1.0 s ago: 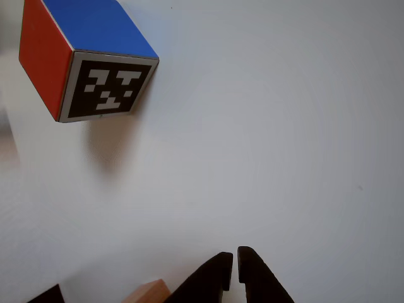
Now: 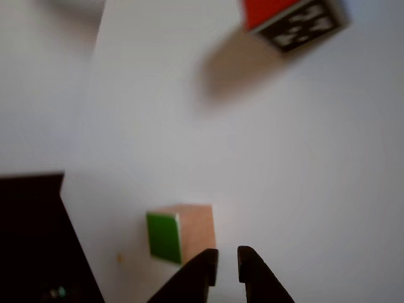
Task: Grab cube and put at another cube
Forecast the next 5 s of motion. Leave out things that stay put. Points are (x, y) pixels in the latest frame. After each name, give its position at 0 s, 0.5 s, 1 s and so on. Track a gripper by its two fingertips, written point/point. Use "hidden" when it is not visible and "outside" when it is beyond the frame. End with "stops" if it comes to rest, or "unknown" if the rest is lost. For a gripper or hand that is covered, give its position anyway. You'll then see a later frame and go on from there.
wooden cube with green top: (181, 233) (151, 190) (145, 187) (146, 204) (144, 218) (146, 243) (155, 266) (175, 267) stops
black gripper: (217, 250)/(240, 247) (99, 255)/(241, 245) (49, 258)/(242, 244) (53, 257)/(242, 244) (63, 254)/(242, 244) (66, 254)/(242, 243) (90, 250)/(242, 243) (112, 247)/(242, 243) stops

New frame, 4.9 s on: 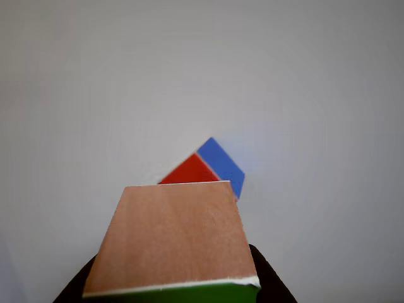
wooden cube with green top: (175, 267) (175, 266) (175, 265) (175, 264) (175, 264) (174, 253) (188, 157) (287, 138) (241, 65) (44, 0) hidden
black gripper: (112, 247)/(241, 244) (112, 247)/(241, 244) (112, 247)/(241, 244) (112, 247)/(241, 244) (112, 247)/(241, 244) (94, 249)/(241, 244) (73, 251)/(242, 243) (60, 256)/(240, 244) (224, 252)/(240, 247) (232, 254)/(240, 247) (232, 254)/(240, 247)

